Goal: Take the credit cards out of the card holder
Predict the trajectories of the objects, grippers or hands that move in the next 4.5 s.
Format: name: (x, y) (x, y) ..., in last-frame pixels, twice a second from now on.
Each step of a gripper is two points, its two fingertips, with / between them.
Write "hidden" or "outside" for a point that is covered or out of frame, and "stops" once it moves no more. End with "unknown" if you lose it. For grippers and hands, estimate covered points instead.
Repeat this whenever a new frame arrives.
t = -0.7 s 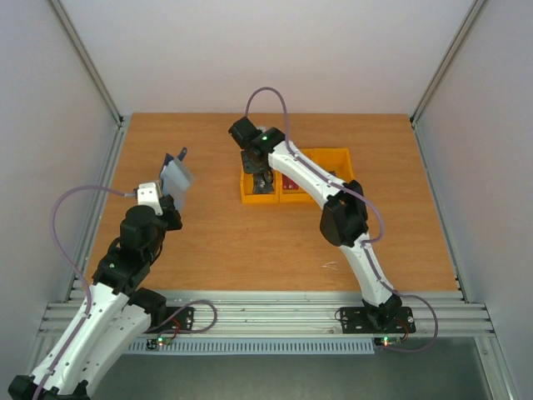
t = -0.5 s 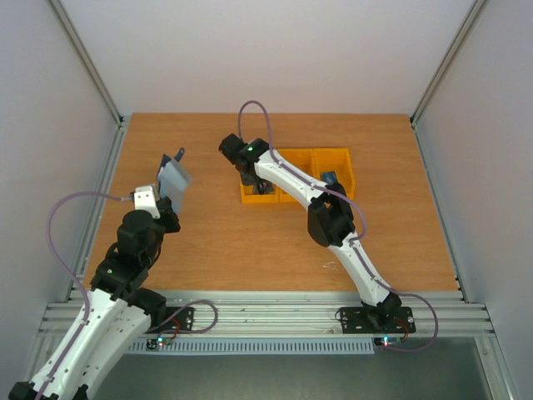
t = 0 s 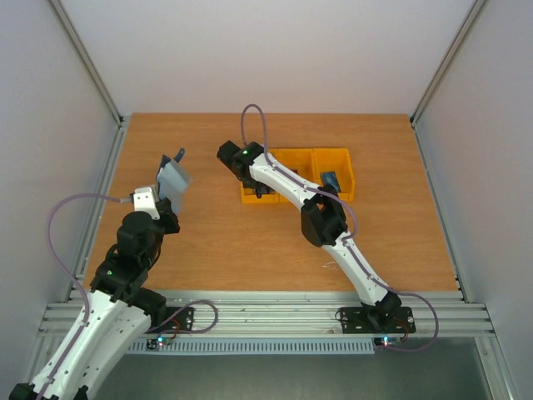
blue card holder: (172, 182) (174, 182) (175, 183) (177, 185) (195, 194) (209, 204) (205, 210) (203, 214) stops
robot's left gripper: (167, 199)/(168, 199) (168, 199)/(169, 199) (169, 200)/(169, 200) (170, 200)/(171, 200) (184, 205)/(184, 205) (199, 210)/(200, 210) (165, 217)/(191, 206) (134, 203)/(166, 197) (139, 198)/(169, 193) (160, 183)/(188, 185)
robot's right gripper: (266, 180)/(271, 178) (255, 176)/(262, 173) (260, 171)/(267, 167) (262, 184)/(269, 181) (257, 159)/(266, 156) (328, 134)/(351, 129) (377, 163)/(413, 161) (370, 189)/(403, 189) (356, 199)/(384, 196) (351, 185)/(379, 179)

